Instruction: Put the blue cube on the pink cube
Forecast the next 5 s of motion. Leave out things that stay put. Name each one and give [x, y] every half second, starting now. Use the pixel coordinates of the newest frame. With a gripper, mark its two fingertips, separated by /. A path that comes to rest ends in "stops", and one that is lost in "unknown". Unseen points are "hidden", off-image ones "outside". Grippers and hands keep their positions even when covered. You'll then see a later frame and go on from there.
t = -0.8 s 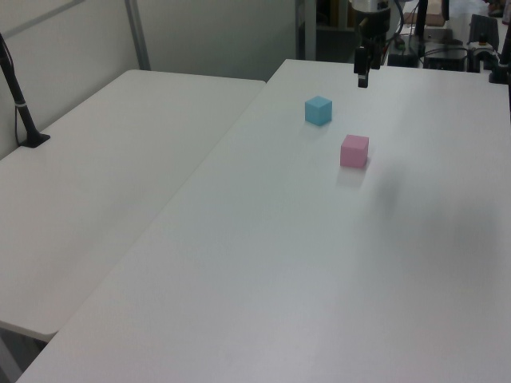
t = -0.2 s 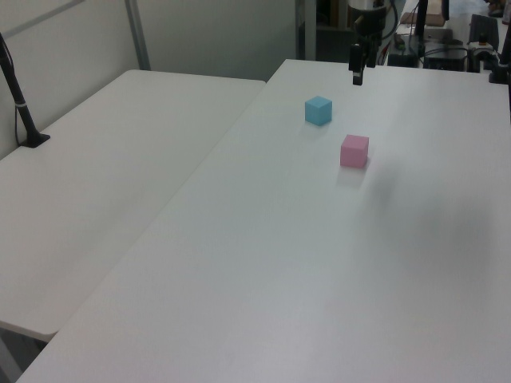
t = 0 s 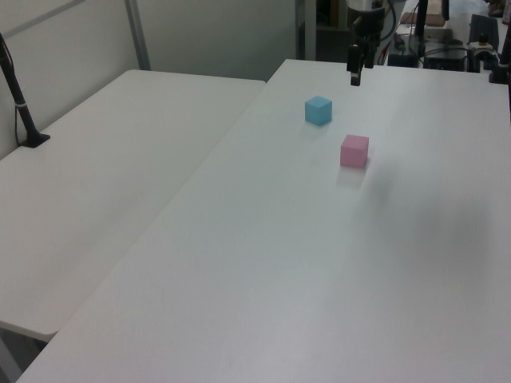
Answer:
blue cube: [319, 111] [319, 111] [319, 111] [319, 111] [319, 111] [318, 112] [312, 83] [320, 74] [343, 97] [352, 118] [356, 131]
gripper: [368, 69]/[356, 85] [340, 76]/[322, 89] [327, 87]/[307, 98] [333, 92]/[314, 103] [330, 95]/[311, 106] [326, 104]/[312, 113] [319, 79]/[307, 85] [327, 64]/[315, 70] [350, 88]/[341, 96] [361, 116]/[354, 126] [361, 123]/[353, 133]

